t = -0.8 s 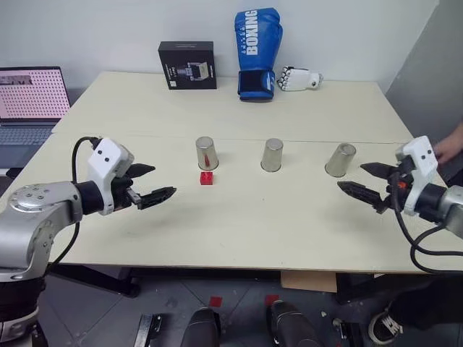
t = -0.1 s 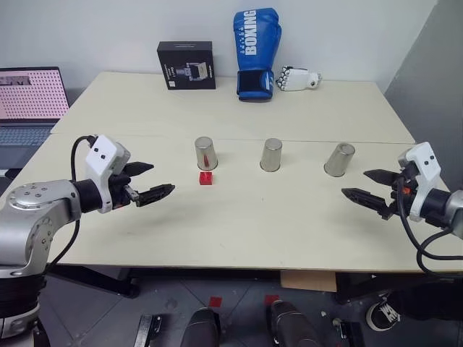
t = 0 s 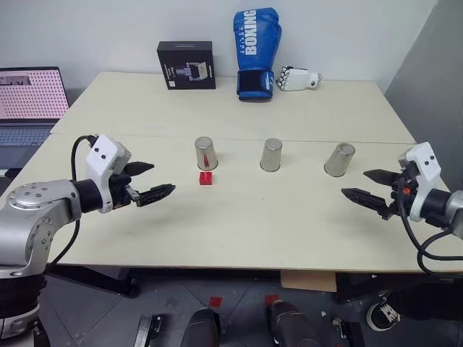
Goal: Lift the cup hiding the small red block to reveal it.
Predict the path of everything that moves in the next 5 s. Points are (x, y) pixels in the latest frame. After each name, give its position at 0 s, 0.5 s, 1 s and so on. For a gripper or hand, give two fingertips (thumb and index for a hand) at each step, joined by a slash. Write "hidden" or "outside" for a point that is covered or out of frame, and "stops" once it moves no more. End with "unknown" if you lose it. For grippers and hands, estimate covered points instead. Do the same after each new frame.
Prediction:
steel cup: (206, 153) (206, 153) (204, 150) (203, 146) (202, 162) (233, 145) (255, 157) (255, 162) (253, 159) (252, 153) (251, 147)
steel cup: (271, 155) (271, 155) (271, 155) (271, 155) (271, 155) (239, 159) (207, 156) (198, 155) stops
small red block: (206, 178) (206, 178) (206, 178) (206, 178) hidden hidden hidden hidden hidden hidden (252, 168)
left gripper: (155, 166)/(176, 187) (158, 168)/(178, 188) (166, 169)/(185, 190) (174, 171)/(193, 191) (180, 169)/(198, 190) (183, 168)/(200, 189) (184, 166)/(201, 187) (199, 180)/(214, 203) (208, 181)/(224, 205) (210, 173)/(228, 196) (212, 164)/(231, 187)
right gripper: (363, 173)/(341, 189) (365, 171)/(342, 189) (370, 172)/(346, 188) (375, 173)/(350, 188) (377, 174)/(351, 188) (375, 172)/(349, 186) (369, 174)/(343, 189) (314, 178)/(291, 192) (280, 171)/(260, 182) (269, 155)/(250, 164) (258, 139)/(240, 145)
hand on the left: outside outside outside outside (211, 170)/(190, 155) (244, 149)/(224, 138) (265, 165)/(242, 152) (314, 146)/(295, 139) outside outside outside
hand on the right: outside outside outside outside (376, 71)/(373, 82) (259, 130)/(249, 137) (200, 147)/(185, 146) outside outside outside outside

